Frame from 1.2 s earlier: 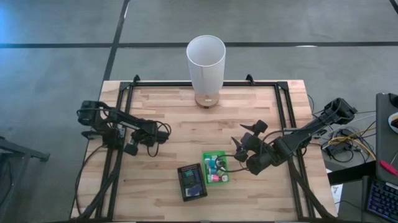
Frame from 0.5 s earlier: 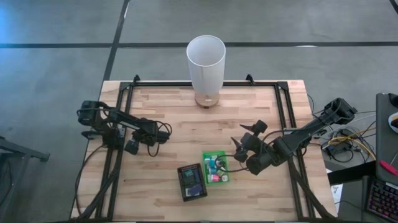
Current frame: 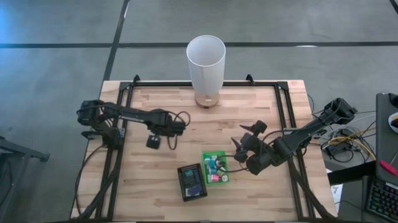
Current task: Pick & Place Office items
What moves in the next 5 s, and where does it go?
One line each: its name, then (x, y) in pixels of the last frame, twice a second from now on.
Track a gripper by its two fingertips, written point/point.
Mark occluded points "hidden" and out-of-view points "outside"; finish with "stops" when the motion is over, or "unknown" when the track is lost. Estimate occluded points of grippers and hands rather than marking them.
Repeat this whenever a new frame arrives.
white rectangular eraser: hidden (186, 139) (190, 169) (193, 178) (188, 175) (190, 178) (190, 178) (189, 180) (188, 182) stops
robot's left gripper: (157, 125)/(154, 135) (186, 130)/(187, 143) (193, 166)/(194, 181) (197, 171)/(199, 186) (191, 170)/(194, 182) (193, 174)/(196, 185) (193, 172)/(198, 187) (193, 173)/(198, 186) (185, 162)/(187, 178) (168, 149)/(165, 164) (160, 149)/(155, 164)
robot's right gripper: (232, 137)/(240, 126) (232, 141)/(239, 130) (230, 148)/(236, 136) (229, 150)/(235, 138) (230, 151)/(235, 139) (230, 152)/(235, 140) (230, 152)/(235, 140) (230, 152)/(235, 140) (246, 148)/(252, 135) (255, 153)/(257, 141) (258, 153)/(256, 142)

